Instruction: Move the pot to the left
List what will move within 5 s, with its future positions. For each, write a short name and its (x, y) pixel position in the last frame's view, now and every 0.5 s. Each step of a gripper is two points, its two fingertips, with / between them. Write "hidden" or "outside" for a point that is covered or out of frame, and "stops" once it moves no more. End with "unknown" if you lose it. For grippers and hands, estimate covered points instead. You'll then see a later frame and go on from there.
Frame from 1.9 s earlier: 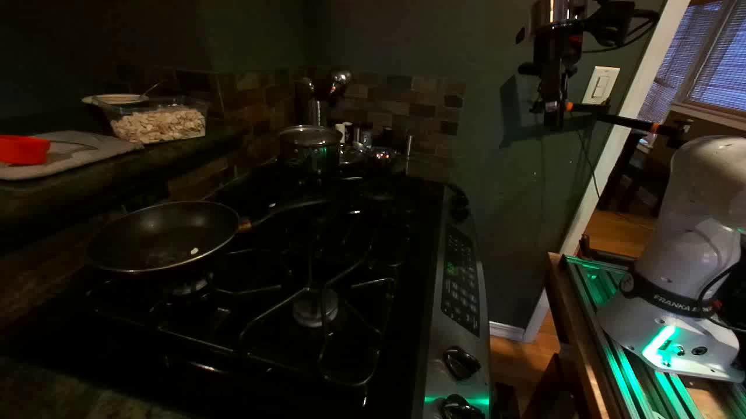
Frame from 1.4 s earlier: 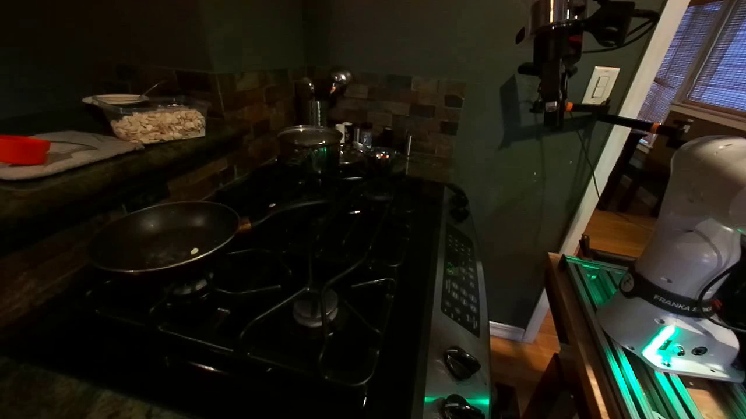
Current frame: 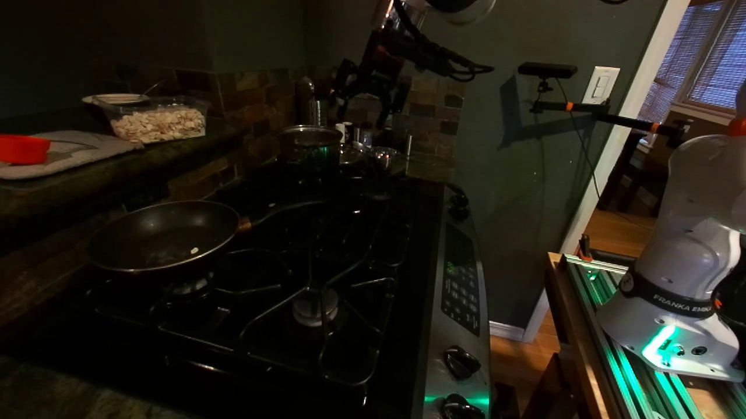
steel saucepan with food: (309, 149) (309, 149) (309, 149) (309, 149) (309, 149) (309, 149) (309, 149) (310, 148) (318, 149) (333, 152) (350, 158)
black two-finger gripper: (337, 120)/(380, 128) (304, 123)/(354, 131) (300, 126)/(350, 133) (302, 134)/(351, 139) (292, 149)/(338, 152) (286, 161)/(319, 164) (289, 167)/(304, 168) (292, 167)/(302, 168) (302, 166)/(311, 167) (321, 168)/(330, 169) (342, 174)/(351, 175)

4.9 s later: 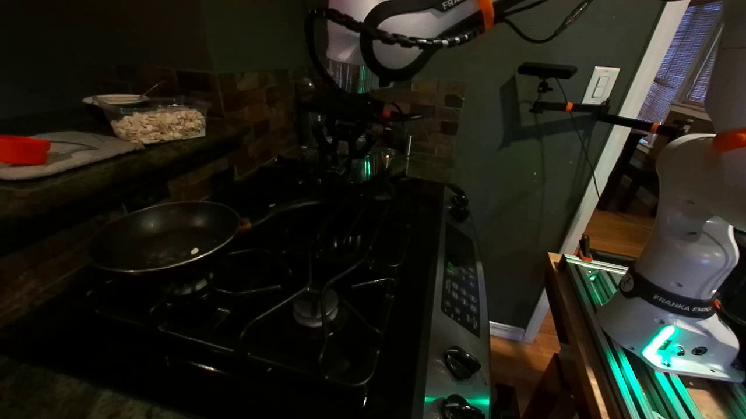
steel saucepan with food: (349, 157) (357, 162) (354, 171) (357, 177) (360, 182) (361, 187) (363, 194) (365, 207) (362, 214) (361, 215) (357, 227)
black two-finger gripper: (340, 173)/(350, 175) (350, 180)/(359, 181) (347, 191)/(358, 192) (354, 198)/(366, 199) (362, 205)/(374, 205) (367, 210)/(381, 210) (372, 217)/(386, 217) (377, 234)/(393, 234) (375, 245)/(392, 246) (373, 247)/(390, 248) (358, 265)/(378, 267)

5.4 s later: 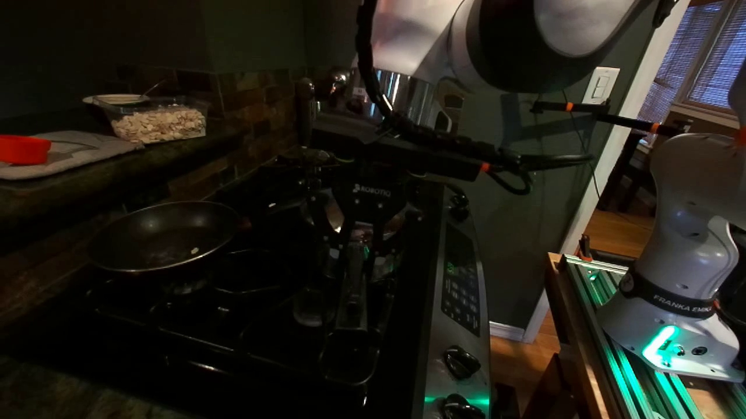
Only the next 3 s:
steel saucepan with food: (354, 236) (335, 248) (318, 258) (303, 266) (297, 269) stops
black two-finger gripper: (346, 279)/(369, 282) (313, 301)/(342, 305) (289, 316)/(323, 319) (263, 328)/(310, 331) (234, 329)/(323, 337) (243, 276)/(346, 274) (277, 160)/(368, 161)

